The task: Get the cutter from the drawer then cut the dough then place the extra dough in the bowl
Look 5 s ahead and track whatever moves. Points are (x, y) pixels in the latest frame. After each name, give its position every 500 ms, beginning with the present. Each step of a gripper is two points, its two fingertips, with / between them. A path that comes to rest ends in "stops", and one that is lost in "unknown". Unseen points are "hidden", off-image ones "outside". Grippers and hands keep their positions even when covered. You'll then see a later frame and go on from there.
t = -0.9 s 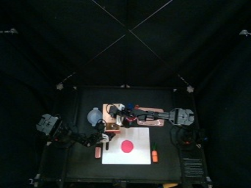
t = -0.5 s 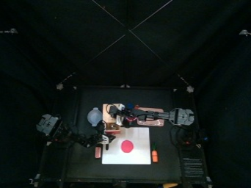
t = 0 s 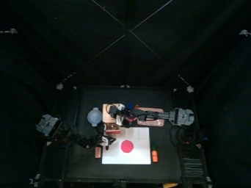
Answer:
left gripper: (116, 139)/(116, 140) (118, 141)/(118, 141) (117, 140)/(117, 144) (111, 132)/(111, 136) (104, 123)/(103, 125) (99, 121)/(99, 122) (102, 125)/(102, 126) stops
right gripper: (113, 113)/(113, 120) (113, 113)/(113, 120) (112, 113)/(112, 120) (113, 117)/(113, 123) (115, 124)/(115, 128) (113, 128)/(113, 131) (111, 126)/(111, 131) (112, 125)/(112, 130) stops

